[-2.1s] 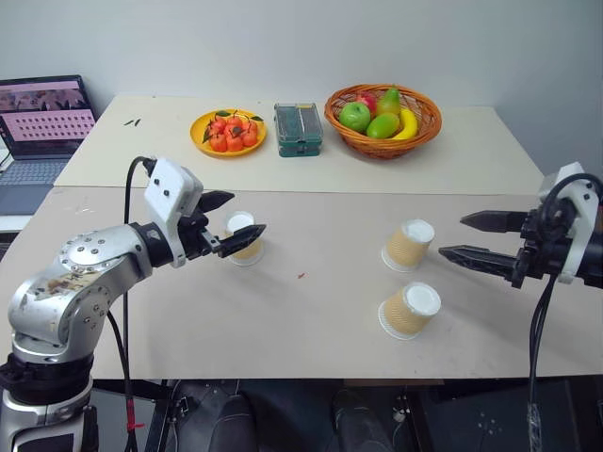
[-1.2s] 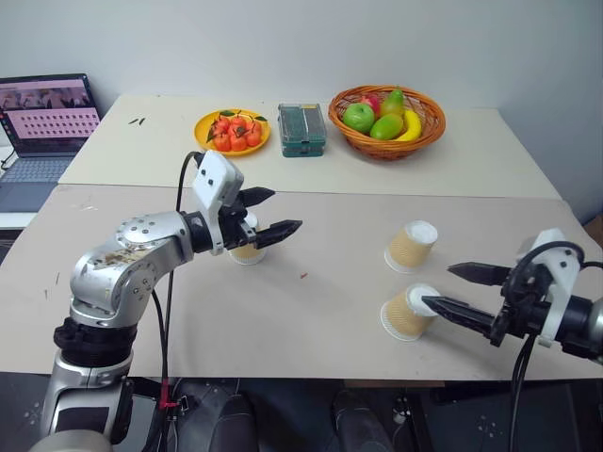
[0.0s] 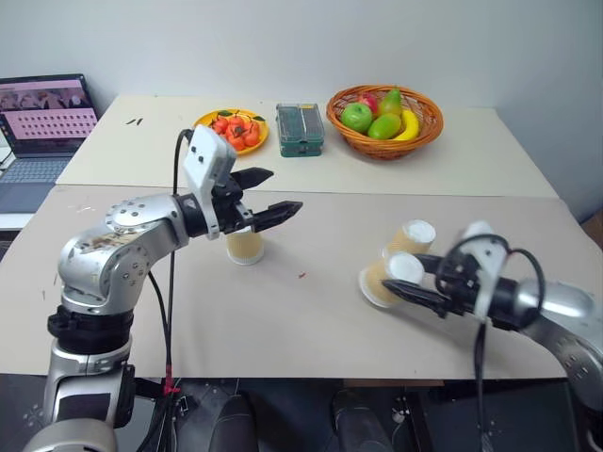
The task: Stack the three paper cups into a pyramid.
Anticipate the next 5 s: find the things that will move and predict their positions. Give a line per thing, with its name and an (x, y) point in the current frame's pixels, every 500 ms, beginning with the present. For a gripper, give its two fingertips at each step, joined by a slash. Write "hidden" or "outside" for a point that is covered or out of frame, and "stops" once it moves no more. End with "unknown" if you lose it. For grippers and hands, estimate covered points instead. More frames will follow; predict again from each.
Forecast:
tan paper cup: (389, 280) (330, 266) (323, 264) (320, 263) stops
tan paper cup: (411, 247) (411, 247) (414, 248) (417, 249) (419, 250) (414, 248) (411, 247) (405, 243) (390, 245) (364, 262) (358, 268)
left gripper: (303, 202)/(274, 173) (288, 218)/(257, 187) (288, 220)/(256, 190) (292, 220)/(260, 191) (296, 220)/(264, 191) (299, 219)/(268, 189) (295, 218)/(264, 187) (292, 221)/(261, 191) stops
right gripper: (382, 282)/(403, 256) (321, 269)/(341, 242) (348, 254)/(368, 226) (387, 234)/(409, 207) (422, 224)/(447, 198) (437, 248)/(462, 226) (409, 250)/(430, 227) (397, 242)/(416, 219) (377, 241)/(395, 217) (351, 260)/(369, 233) (339, 267)/(356, 240)

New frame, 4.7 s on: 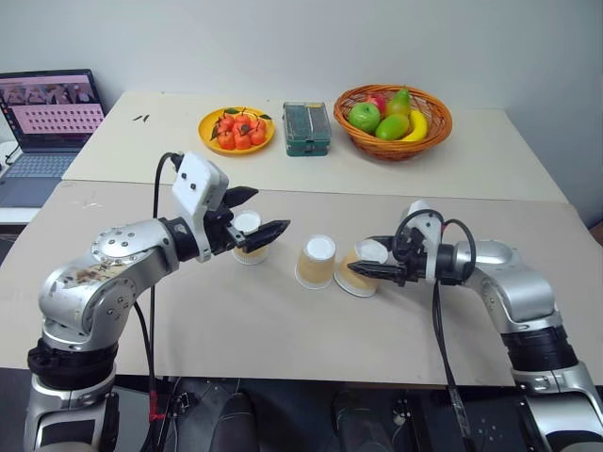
tan paper cup: (248, 238) (248, 238) (248, 238) (248, 238) (248, 238) (254, 235) (256, 231) (264, 205) (302, 206) (347, 215) (362, 222)
left gripper: (290, 220)/(259, 190) (290, 220)/(258, 190) (288, 224)/(256, 193) (268, 233)/(235, 207) (236, 246)/(200, 229) (252, 235)/(218, 220) (265, 228)/(236, 213) (273, 201)/(247, 187) (311, 203)/(288, 184) (356, 215)/(337, 188) (371, 223)/(353, 194)
right gripper: (347, 266)/(365, 239) (334, 268)/(350, 240) (363, 235)/(378, 205) (390, 231)/(402, 200) (416, 247)/(423, 214) (420, 245)/(429, 209) (424, 244)/(435, 208) (427, 244)/(440, 209) (427, 248)/(442, 213) stops

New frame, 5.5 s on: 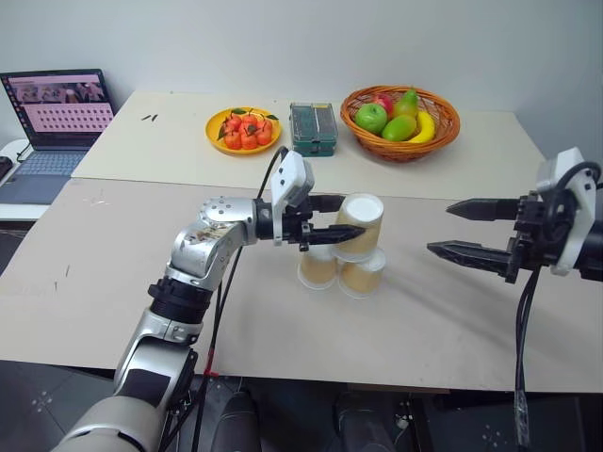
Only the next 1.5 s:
left gripper: (366, 230)/(349, 200) (370, 236)/(354, 195) (379, 220)/(361, 178) (367, 134)/(342, 93)

